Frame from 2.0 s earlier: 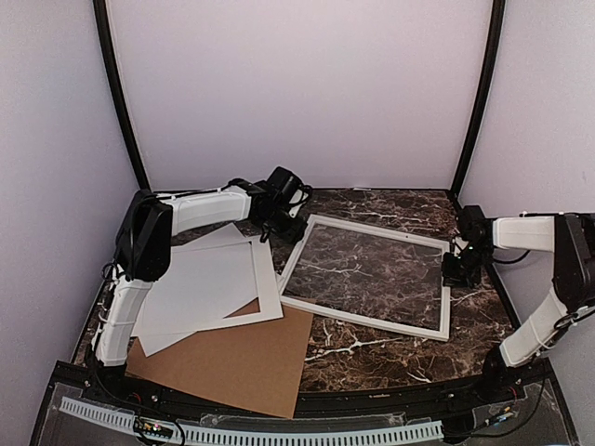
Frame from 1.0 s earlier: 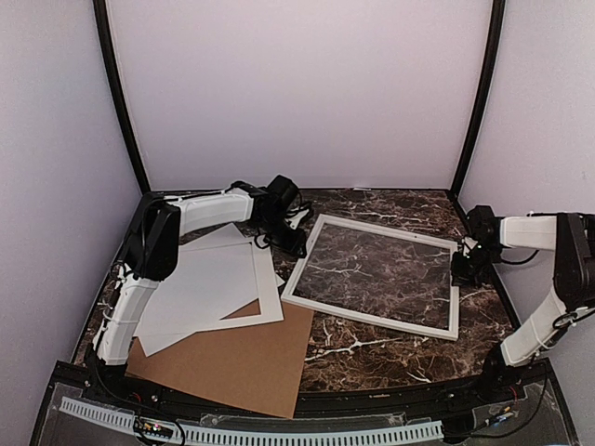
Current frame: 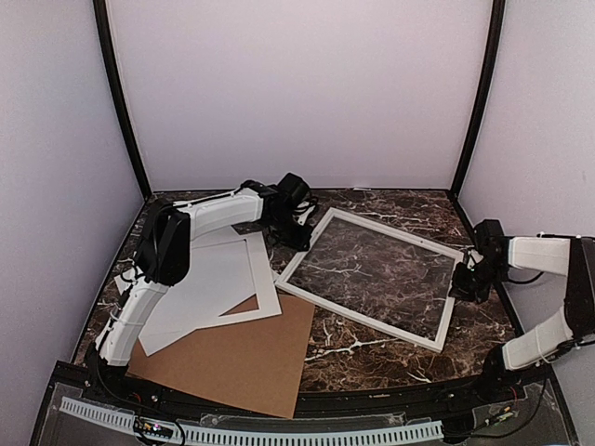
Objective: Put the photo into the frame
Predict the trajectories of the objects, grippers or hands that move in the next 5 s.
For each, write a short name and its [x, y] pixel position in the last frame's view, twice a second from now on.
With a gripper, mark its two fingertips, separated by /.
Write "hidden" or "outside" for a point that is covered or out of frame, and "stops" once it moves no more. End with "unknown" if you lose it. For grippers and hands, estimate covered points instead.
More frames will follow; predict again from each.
white picture frame: [377, 271] [366, 272] [366, 272] [368, 273] [371, 276] [375, 278] [373, 281] stops
clear plastic sheet: [377, 271] [366, 272] [366, 272] [368, 273] [371, 276] [375, 278] [373, 281] stops
white mat border: [203, 282] [188, 276] stops
robot's left gripper: [303, 248]/[308, 250] [300, 238]/[303, 240] [286, 206]/[311, 220] [281, 267]/[311, 271] [293, 285]/[322, 283] [301, 276]/[328, 273] [308, 258]/[325, 257] [307, 255]/[321, 255] [304, 264]/[327, 267] [289, 271]/[313, 277] [289, 272]/[314, 279]
robot's right gripper: [450, 293]/[454, 295] [427, 300]/[441, 308] [433, 241]/[458, 252] [419, 227]/[441, 236] [417, 239]/[434, 248] [425, 258]/[442, 269] [428, 279]/[442, 291] [431, 288]/[439, 294] [428, 283]/[437, 290] stops

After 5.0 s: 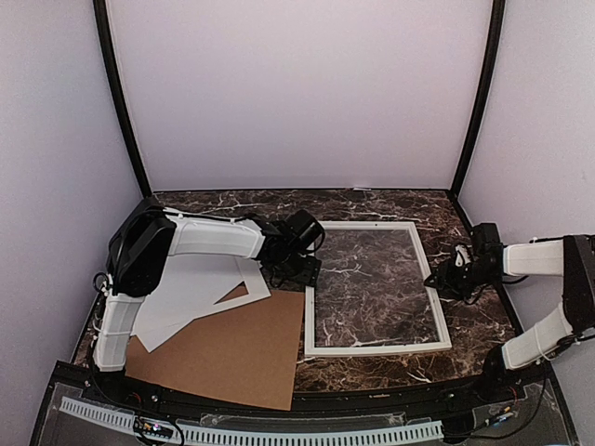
robot's left gripper: [289, 272]/[314, 279] [296, 274]/[324, 283] [304, 272]/[333, 286] [316, 276]/[345, 291] [323, 280]/[354, 290] [321, 288]/[352, 296] [340, 292]/[368, 298] [369, 298]/[391, 303] [383, 306]/[402, 313] [361, 288]/[385, 298] [326, 283]/[356, 295]
robot's right gripper: [425, 282]/[437, 291] [425, 282]/[437, 291] [425, 282]/[437, 291] [424, 281]/[438, 291] [425, 281]/[439, 290] [426, 279]/[440, 289] [425, 279]/[439, 289] [426, 280]/[437, 288] [433, 285]/[437, 288] [444, 281]/[445, 282] [433, 274]/[445, 283]

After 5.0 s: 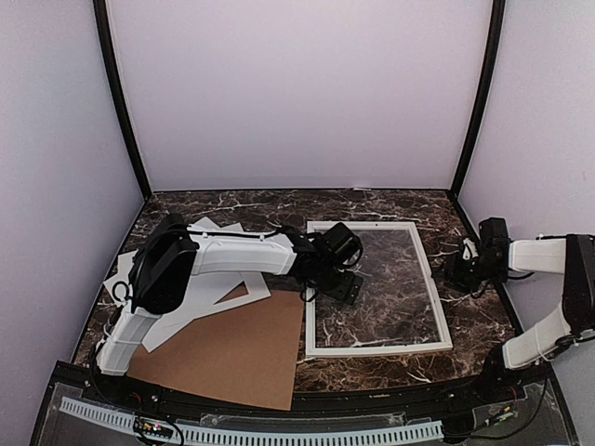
clear plastic sheet: [369, 282] [369, 282] [369, 282] [371, 282] [379, 279] stops
robot's left gripper: [326, 283]/[356, 295] [326, 289]/[357, 297] [347, 297]/[373, 301] [351, 295]/[376, 303] [336, 272]/[364, 281] [318, 276]/[347, 280] [323, 288]/[351, 291] [327, 290]/[355, 294] stops
robot's right gripper: [433, 274]/[445, 283] [425, 277]/[437, 285] [431, 280]/[434, 282] [439, 277]/[440, 277] [439, 264]/[439, 264] [434, 262]/[435, 262] [435, 260]/[435, 261] [432, 264]/[434, 267] [427, 271]/[430, 275] [421, 268]/[422, 270] [423, 265]/[423, 266]

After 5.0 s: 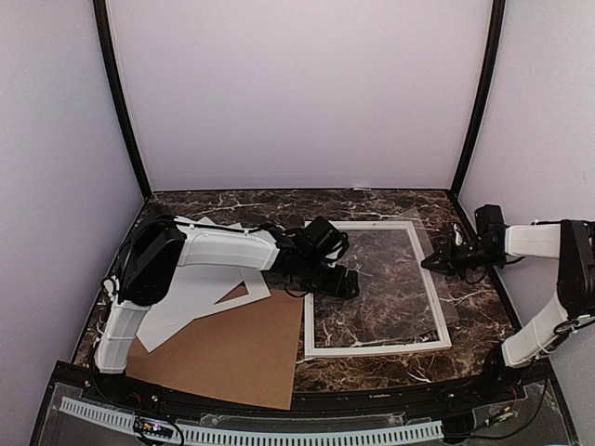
white picture frame: [369, 282] [369, 282] [369, 282] [365, 279] [362, 276] [358, 273] stops
clear plastic sheet: [379, 274] [383, 258] [374, 242] [371, 244] [369, 246] [366, 249] [340, 226] [351, 260] [349, 271] [353, 269] [356, 268]
robot's left gripper: [328, 288]/[357, 293] [288, 241]/[318, 239] [239, 222]/[271, 218] [236, 225]/[269, 221] [238, 225]/[270, 222] [238, 227]/[270, 224] [229, 225]/[262, 222] [209, 228]/[242, 224] [211, 228]/[244, 225] [218, 230]/[251, 227] [220, 232]/[253, 229]
robot's right gripper: [423, 264]/[423, 264] [421, 226]/[422, 227] [394, 200]/[394, 201] [396, 229]/[396, 229] [405, 253]/[405, 253] [393, 213]/[393, 214] [360, 178]/[360, 178] [381, 226]/[382, 226] [389, 259]/[389, 260] [394, 256]/[394, 256] [397, 252]/[397, 253]

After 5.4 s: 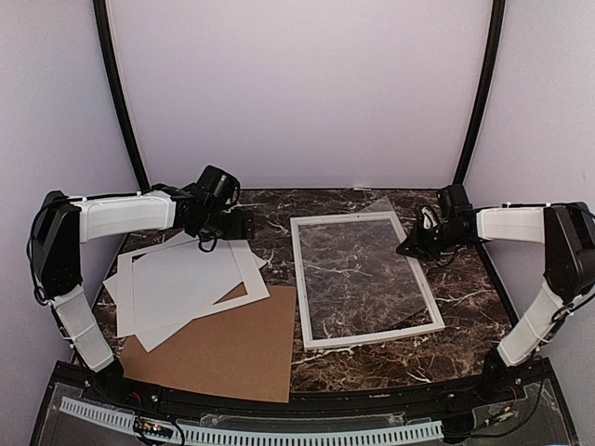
robot's left gripper: [220, 232]/[253, 230] [221, 232]/[254, 230] [221, 232]/[254, 231] [221, 233]/[254, 232] [222, 234]/[255, 232] [227, 236]/[260, 235] [252, 244]/[286, 245] [274, 251]/[307, 253] stops

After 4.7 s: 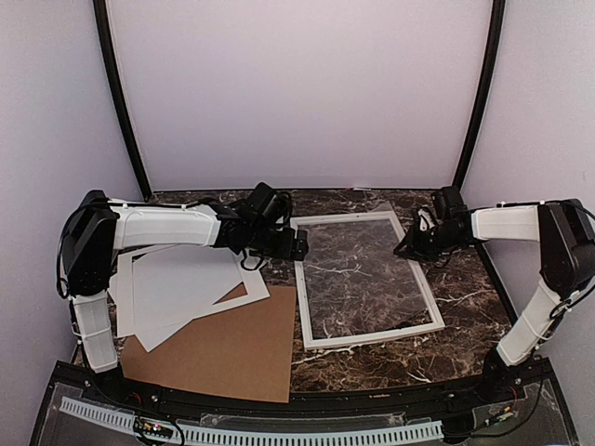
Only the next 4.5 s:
robot's left gripper: [273, 247]/[307, 249] [282, 246]/[315, 248] [314, 262]/[344, 265] [325, 275]/[353, 278] [325, 276]/[353, 280] [325, 276]/[353, 280] [325, 276]/[353, 280] [321, 260]/[351, 267] [210, 219]/[243, 219] [201, 246]/[227, 242]
robot's right gripper: [394, 252]/[399, 254] [392, 253]/[399, 257] [390, 258]/[399, 263] [390, 259]/[400, 264] [391, 259]/[403, 265] [402, 257]/[415, 262] [409, 252]/[423, 257] [414, 254]/[428, 258] [363, 246]/[377, 248] [276, 257]/[289, 259]

